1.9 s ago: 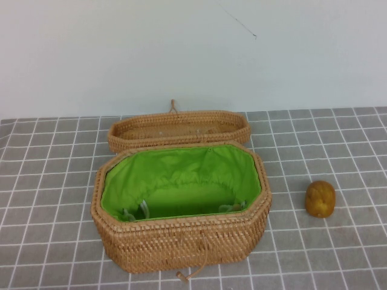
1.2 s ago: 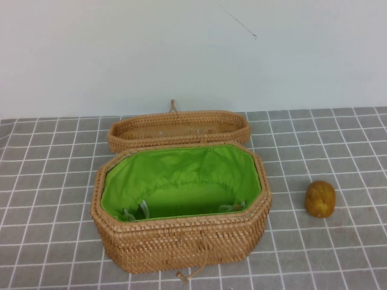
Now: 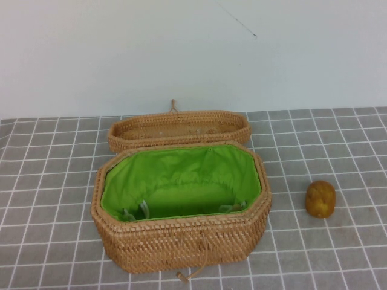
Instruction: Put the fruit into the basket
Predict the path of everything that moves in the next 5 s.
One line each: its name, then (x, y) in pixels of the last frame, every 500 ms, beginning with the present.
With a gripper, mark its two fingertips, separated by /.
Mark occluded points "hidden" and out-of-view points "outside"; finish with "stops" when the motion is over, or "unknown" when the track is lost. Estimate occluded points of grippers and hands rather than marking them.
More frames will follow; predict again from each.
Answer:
brown oval fruit: (320, 199) (320, 199) (320, 199) (320, 199) (320, 199) (320, 199) (322, 199) (327, 191) (295, 166) (206, 184) (178, 200)
black robot gripper: outside outside outside outside (342, 183)/(359, 186) (305, 188)/(349, 197) (304, 206)/(345, 212) (310, 202)/(343, 204) (279, 180)/(309, 174) (197, 201)/(218, 189) (171, 217)/(189, 204)

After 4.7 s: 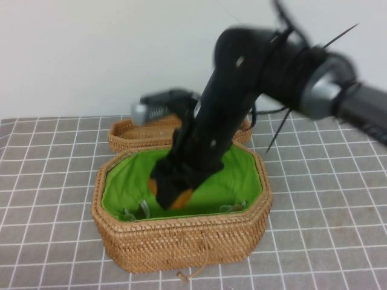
brown oval fruit: (171, 191) (183, 207) (183, 211) stops
black robot gripper: (164, 209)/(181, 195) (175, 222)/(194, 210) (160, 180)/(177, 172) (199, 158)/(213, 152) (273, 149)/(285, 144) (347, 140)/(356, 136) outside outside outside outside outside

